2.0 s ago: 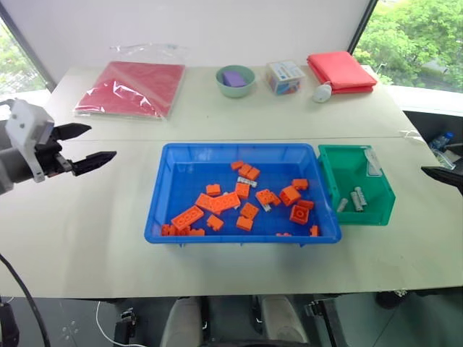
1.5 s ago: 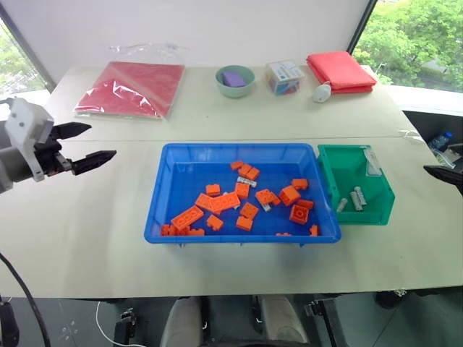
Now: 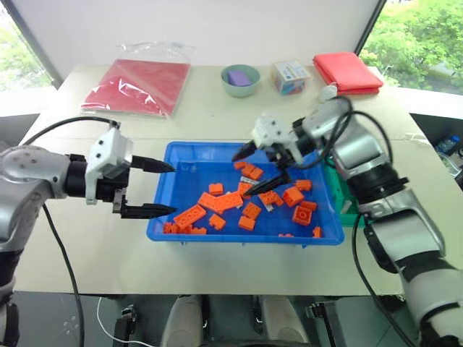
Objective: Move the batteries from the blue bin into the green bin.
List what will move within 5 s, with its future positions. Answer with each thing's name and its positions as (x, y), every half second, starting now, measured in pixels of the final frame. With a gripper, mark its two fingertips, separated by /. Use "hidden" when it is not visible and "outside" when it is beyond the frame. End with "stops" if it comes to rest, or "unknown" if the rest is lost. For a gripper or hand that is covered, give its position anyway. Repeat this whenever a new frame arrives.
gray battery: (233, 202) (233, 203) (236, 205) (237, 204) (234, 204) (235, 203) (236, 199) (237, 195) (293, 181) (344, 191) hidden
long orange brick: (226, 202) (225, 201) (215, 197) (187, 194) (199, 185) stops
square orange brick: (245, 223) (245, 223) (245, 223) (245, 223) (245, 223) (246, 224) (256, 226) (265, 228) stops
left gripper: (175, 170)/(177, 210) (178, 168)/(181, 208) (178, 164)/(181, 204) (183, 159)/(186, 199) (197, 157)/(199, 196) (202, 155)/(204, 193) (202, 156)/(204, 194) (203, 158)/(203, 195) (205, 157)/(207, 195) (208, 155)/(209, 194) (204, 152)/(207, 191)
right gripper: (244, 194)/(231, 160) (228, 215)/(217, 189) (213, 207)/(207, 189) (192, 205)/(190, 180) (233, 197)/(242, 173) (234, 212)/(244, 191) (234, 205)/(241, 191) (234, 197)/(239, 191) (268, 171)/(277, 158) (294, 164)/(310, 143) (268, 181)/(280, 162)

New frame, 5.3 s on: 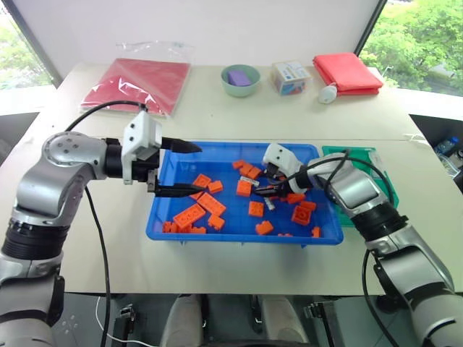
gray battery: (247, 181) (275, 159) (324, 160) (345, 185) hidden hidden hidden hidden hidden hidden hidden
gray battery: (268, 201) (271, 200) (272, 200) (272, 200) (271, 200) (272, 197) (274, 192) (276, 179) (275, 179) stops
square orange brick: (273, 192) (276, 190) (276, 190) (276, 190) (276, 190) (275, 188) (273, 180) (275, 168) stops
small orange brick: (284, 196) (286, 195) (287, 194) (287, 194) hidden hidden (286, 183) hidden hidden hidden hidden
left gripper: (203, 150)/(206, 189) (204, 150)/(208, 189) (206, 153)/(209, 192) (207, 157)/(209, 195) (206, 160)/(207, 198) (204, 161)/(207, 199) (203, 162)/(206, 200) (205, 160)/(207, 197) (205, 157)/(208, 195) stops
right gripper: (252, 191)/(262, 173) (274, 164)/(279, 155) (311, 158)/(318, 148) (304, 165)/(314, 148) (282, 187)/(294, 171) (257, 209)/(270, 198) (259, 204)/(272, 191) (265, 205)/(278, 189) (265, 195)/(278, 181) (265, 186)/(278, 173) (265, 181)/(274, 174)

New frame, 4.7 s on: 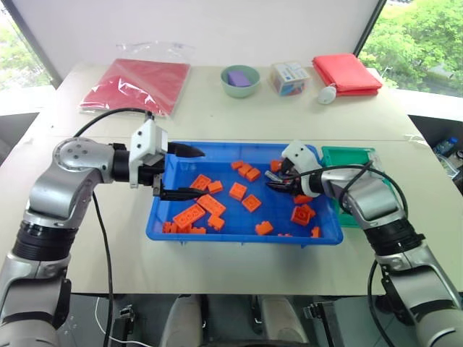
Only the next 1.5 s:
gray battery: (273, 178) (285, 172) (344, 149) (347, 184)
left gripper: (205, 154)/(209, 192) (203, 154)/(208, 191) (194, 155)/(202, 189) (192, 158)/(201, 190)
right gripper: (265, 184)/(277, 171) (280, 173)/(287, 167) (338, 148)/(348, 141) (344, 174)/(367, 161)

